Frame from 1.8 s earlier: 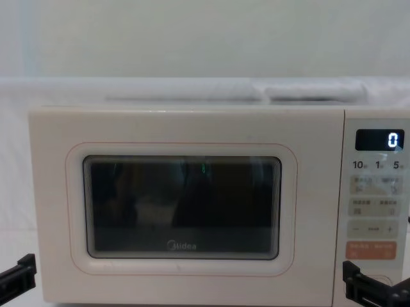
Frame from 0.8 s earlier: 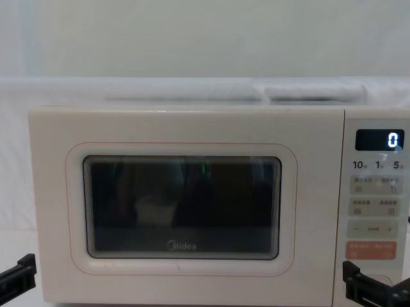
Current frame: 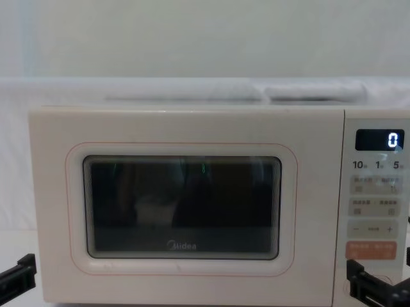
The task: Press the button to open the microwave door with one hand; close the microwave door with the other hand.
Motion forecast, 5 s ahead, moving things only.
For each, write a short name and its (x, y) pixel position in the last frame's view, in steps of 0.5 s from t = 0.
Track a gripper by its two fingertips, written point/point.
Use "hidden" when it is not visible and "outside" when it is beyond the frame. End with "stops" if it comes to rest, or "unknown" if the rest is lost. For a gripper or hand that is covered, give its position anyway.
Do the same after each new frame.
right gripper: (352, 269)/(409, 256) (367, 266)/(398, 259) (383, 265)/(391, 263) (383, 265)/(391, 263) (384, 264)/(391, 262) (384, 263)/(392, 261) (385, 264)/(393, 263) (380, 273)/(388, 272) (374, 282)/(382, 280) (375, 289)/(382, 288) (374, 291)/(382, 290)

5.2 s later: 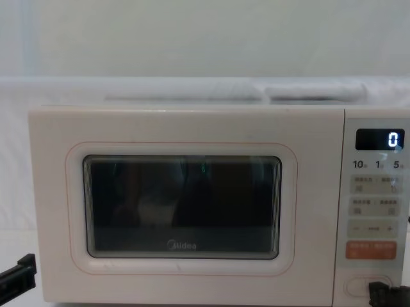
cream microwave door with window: (186, 206) (186, 206) (185, 206) (185, 206) (185, 206) (156, 216) (107, 227) (29, 228) stops
right gripper: (373, 290)/(381, 289) (366, 287)/(374, 286) (364, 286)/(371, 285) (362, 284)/(369, 283) (360, 283)/(368, 282) (364, 283)/(372, 282) (371, 284)/(379, 282) (390, 280)/(396, 278) (407, 267)/(409, 263) (394, 265)/(409, 258) (387, 269)/(409, 261)

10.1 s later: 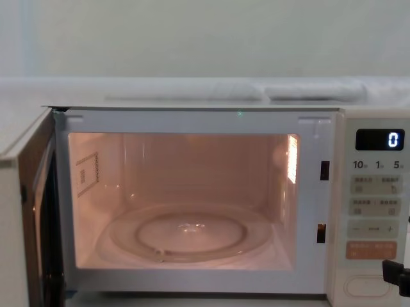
cream microwave door with window: (30, 228) (30, 228) (30, 228) (30, 228) (30, 228) (31, 228) (116, 226) (186, 223) (191, 218) (191, 217) (192, 214)
left gripper: outside outside outside outside outside outside outside (165, 162)/(156, 161) (177, 149)/(168, 147) (182, 141)/(174, 139) (188, 138)/(180, 136)

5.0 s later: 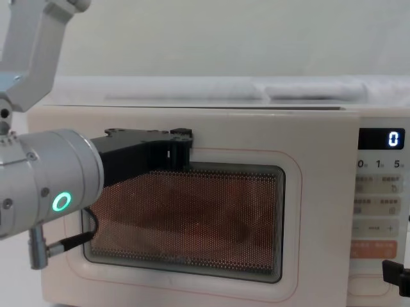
cream microwave door with window: (192, 214) (191, 210) (189, 207) stops
left gripper: (188, 138)/(180, 136) (192, 128)/(184, 127) (193, 129)/(185, 127) (195, 134)/(186, 132) (194, 136)/(185, 135) (185, 148)/(177, 147) (140, 197)/(131, 196) (115, 224)/(75, 223) (94, 247)/(28, 247) (88, 255)/(20, 255) (89, 253)/(21, 254)

